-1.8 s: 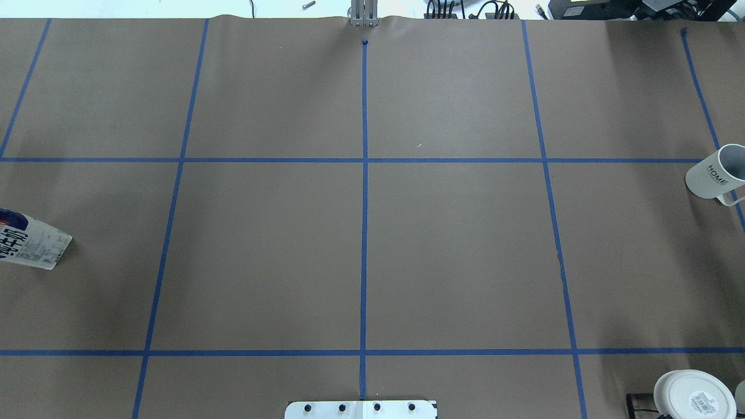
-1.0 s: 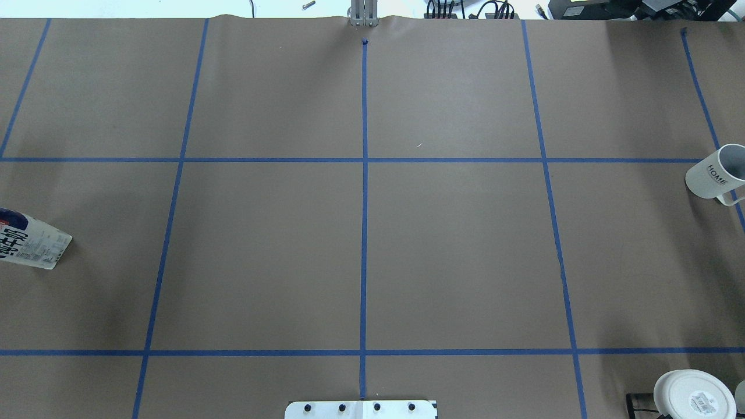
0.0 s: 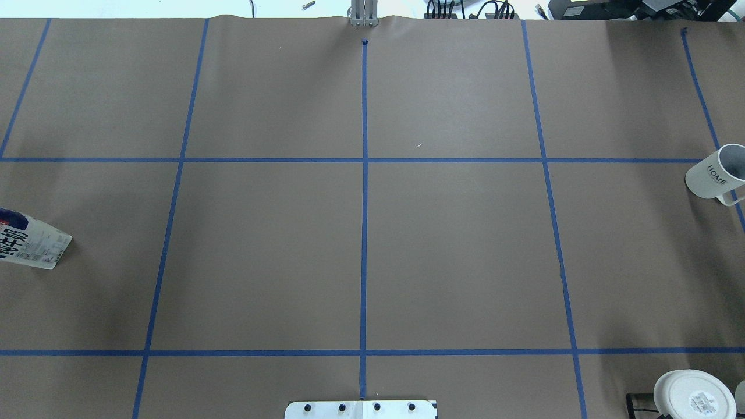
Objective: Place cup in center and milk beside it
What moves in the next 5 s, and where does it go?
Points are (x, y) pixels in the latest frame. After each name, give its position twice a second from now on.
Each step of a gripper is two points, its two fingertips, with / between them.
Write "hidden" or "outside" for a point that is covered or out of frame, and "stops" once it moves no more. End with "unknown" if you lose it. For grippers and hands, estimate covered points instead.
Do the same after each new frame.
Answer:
white HOME mug: (718, 173) (718, 173) (718, 173) (718, 173) (718, 173) (718, 173) (708, 162) (647, 94) (506, 78) (401, 102) (384, 132)
robot's right gripper: outside outside outside outside (728, 159)/outside (729, 165)/outside (732, 152)/(734, 152) (676, 81)/(677, 80) (531, 63)/(533, 62) (418, 96)/(420, 96) (396, 127)/(398, 127)

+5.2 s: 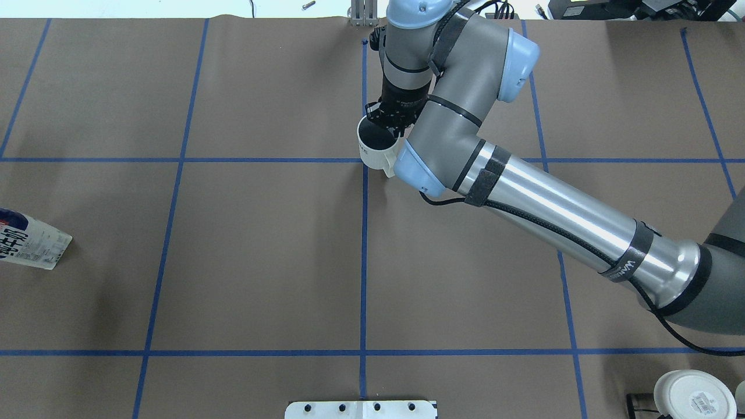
blue and white milk carton: (28, 239) (28, 239) (28, 239) (28, 239) (28, 239) (28, 239) (28, 239) (28, 239) (28, 239) (28, 239) (36, 225)
robot's left gripper: outside outside outside outside outside outside outside outside outside outside outside/(11, 233)
robot's right gripper: (397, 136)/(399, 136) (396, 147)/(400, 146) (386, 131)/(414, 128) (416, 87)/(460, 90) (482, 77)/(526, 82) (522, 82)/(566, 87) (526, 84)/(570, 89) stops

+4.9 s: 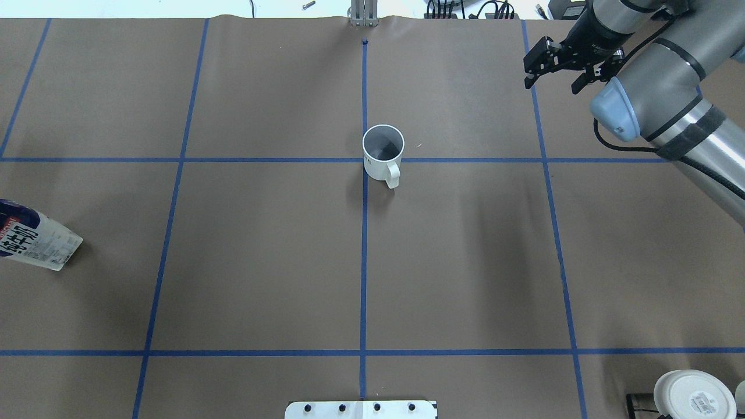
blue and white milk carton: (31, 234) (78, 169) (174, 130) (282, 128) (328, 130) (333, 135) (338, 139) stops
robot's left gripper: outside/(7, 237) (45, 155)/(65, 163) (157, 115)/(181, 118) (276, 111)/(299, 110) (316, 117)/(338, 115) (322, 127)/(349, 124) (305, 117)/(353, 110) (199, 115)/(251, 109) (33, 119)/(86, 125) outside outside
robot's right gripper: (527, 87)/(570, 91) (530, 89)/(573, 93) (539, 97)/(583, 101) (544, 101)/(587, 105) (544, 103)/(587, 107) (543, 103)/(587, 107) (545, 107)/(589, 111) (564, 117)/(608, 119) (628, 113)/(672, 111) (710, 115)/outside outside

